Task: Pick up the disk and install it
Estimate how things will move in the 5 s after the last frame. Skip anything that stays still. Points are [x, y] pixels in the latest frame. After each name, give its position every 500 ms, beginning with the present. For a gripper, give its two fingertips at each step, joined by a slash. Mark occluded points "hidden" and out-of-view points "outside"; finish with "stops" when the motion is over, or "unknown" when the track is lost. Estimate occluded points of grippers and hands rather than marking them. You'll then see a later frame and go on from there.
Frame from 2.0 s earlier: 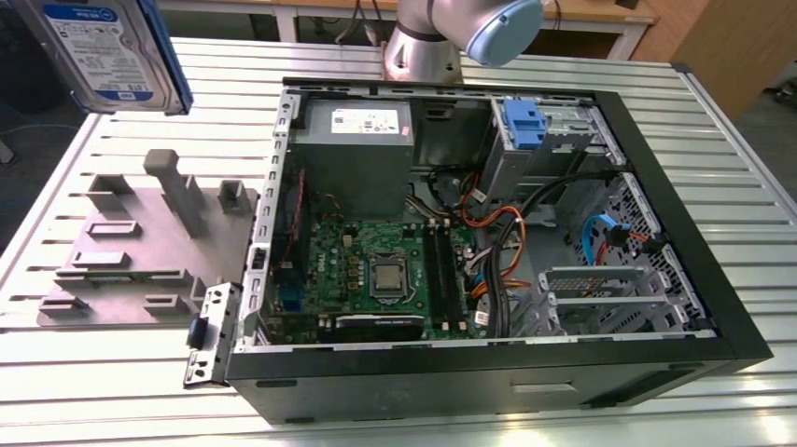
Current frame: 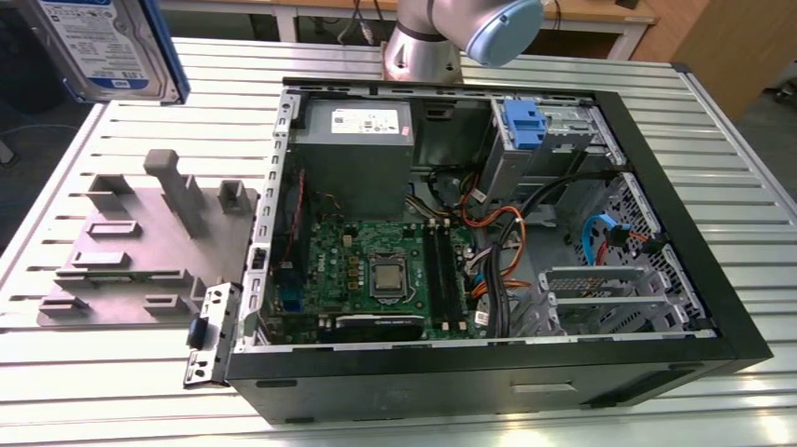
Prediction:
hard disk in blue caddy: [106, 41] [113, 41] [120, 42] [128, 42] [135, 42] [144, 42] [152, 42] [160, 43] [169, 43] [178, 43] [186, 43]
gripper: outside/[75, 8] outside/[82, 8] outside/[89, 8] outside/[99, 8] outside/[109, 8] outside/[120, 8] outside/[128, 8] outside/[139, 8] outside/[148, 8] outside/[158, 8] outside/[169, 9]

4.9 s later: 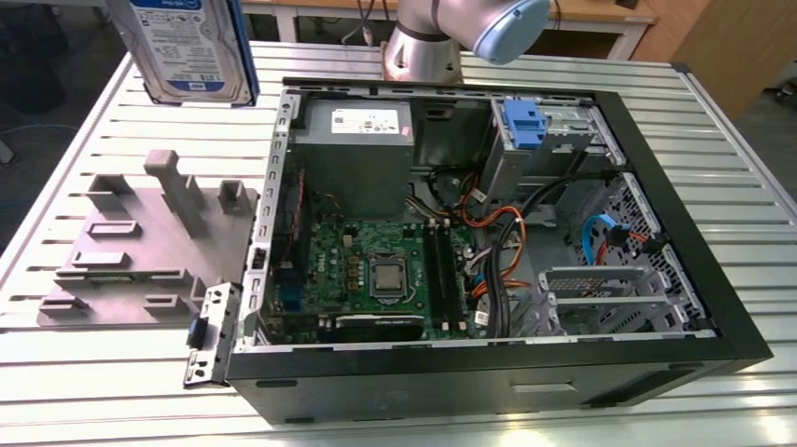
hard disk in blue caddy: [184, 43] [193, 43] [202, 43] [209, 43] [214, 43] [220, 43] [226, 43] [231, 43] [236, 43] [241, 43] [247, 43]
gripper: outside/[167, 9] outside/[178, 9] outside/[189, 9] outside/[199, 9] outside/[209, 9] outside/[212, 9] outside/[213, 9] outside/[217, 9] outside/[223, 9] outside/[229, 9] outside/[236, 9]

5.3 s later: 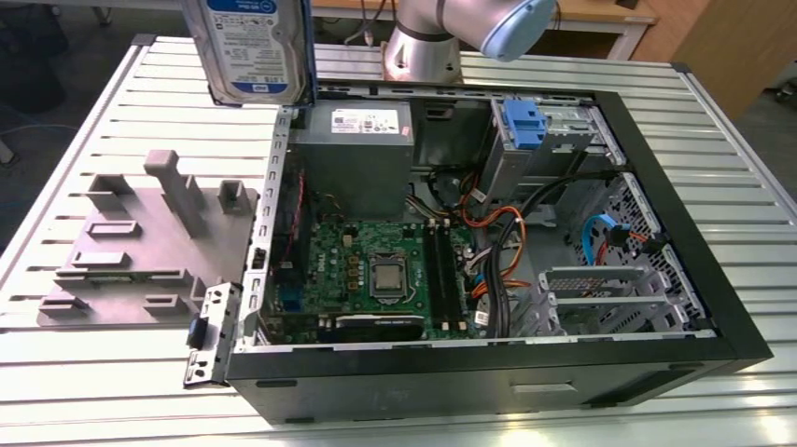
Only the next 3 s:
hard disk in blue caddy: [252, 43] [258, 43] [266, 43] [274, 43] [283, 43] [289, 43] [293, 43]
gripper: outside/[241, 9] outside/[251, 9] outside/[260, 10] outside/[269, 10] outside/[277, 10] outside/[285, 10] outside/[292, 10]

